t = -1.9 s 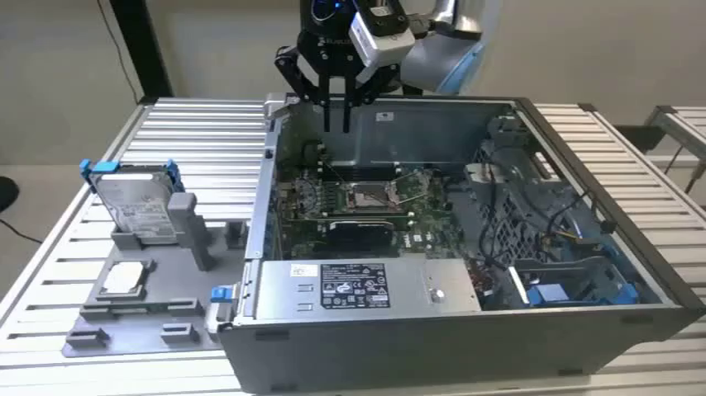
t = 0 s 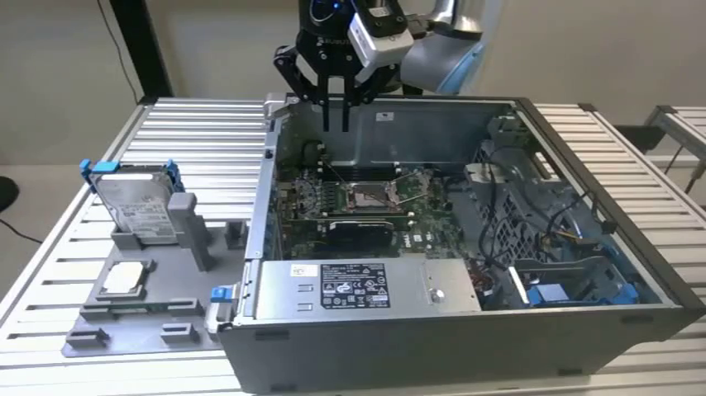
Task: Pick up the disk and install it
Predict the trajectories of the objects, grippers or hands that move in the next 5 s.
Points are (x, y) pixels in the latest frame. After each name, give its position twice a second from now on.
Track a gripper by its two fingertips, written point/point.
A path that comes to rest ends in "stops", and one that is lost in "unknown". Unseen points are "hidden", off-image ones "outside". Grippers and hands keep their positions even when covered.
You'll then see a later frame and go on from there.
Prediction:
gripper: (372, 119)/(303, 117) (367, 119)/(298, 117) (362, 119)/(293, 117) (353, 119)/(283, 116) (309, 127)/(309, 127) (296, 127)/(296, 127) (283, 127)/(283, 127) (275, 126)/(275, 126) (266, 125)/(266, 125) (257, 125)/(257, 125) (249, 124)/(249, 124)

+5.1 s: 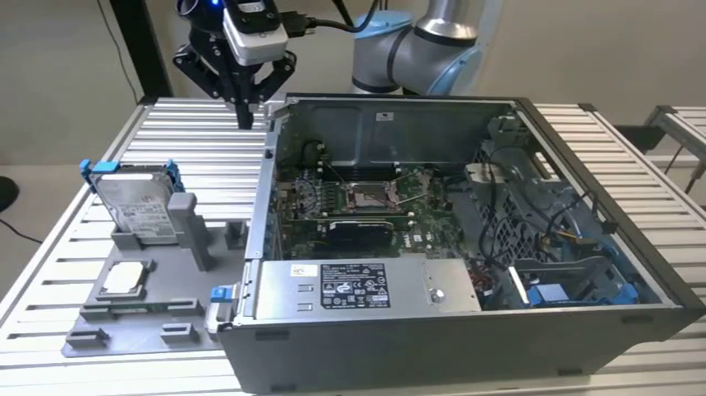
gripper: (249, 124)/(249, 124) (245, 124)/(245, 124) (240, 123)/(240, 123) (234, 123)/(234, 123) (226, 123)/(226, 123) (218, 123)/(218, 123) (211, 123)/(211, 123) (204, 123)/(204, 123) (197, 123)/(197, 123) (190, 123)/(190, 123) (183, 123)/(183, 123)

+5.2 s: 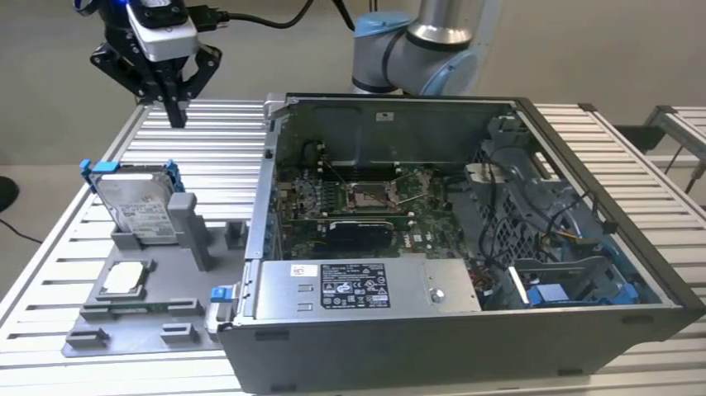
gripper: (181, 122)/(181, 122) (174, 123)/(174, 123) (166, 122)/(166, 122) (156, 122)/(156, 122) (144, 122)/(144, 122) (132, 122)/(132, 122) (120, 122)/(120, 122) (107, 122)/(107, 122) (93, 122)/(93, 122) (86, 122)/(86, 122) (85, 122)/(85, 122)

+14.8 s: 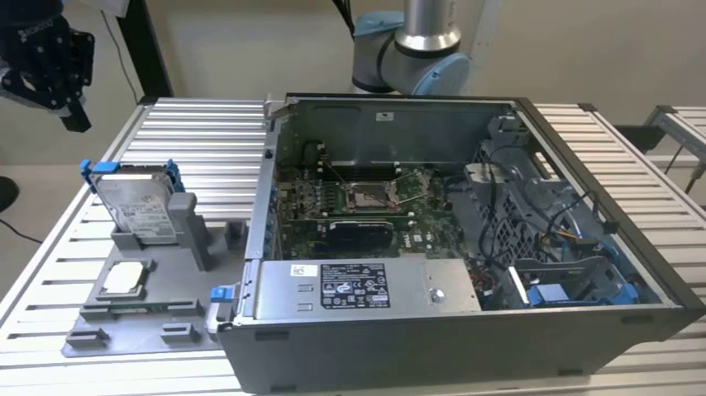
gripper: (79, 127)/(79, 127) (79, 127)/(79, 127) (79, 127)/(79, 127) (79, 128)/(79, 128) (79, 128)/(79, 128) (79, 128)/(79, 128) (84, 99)/(61, 139) stops

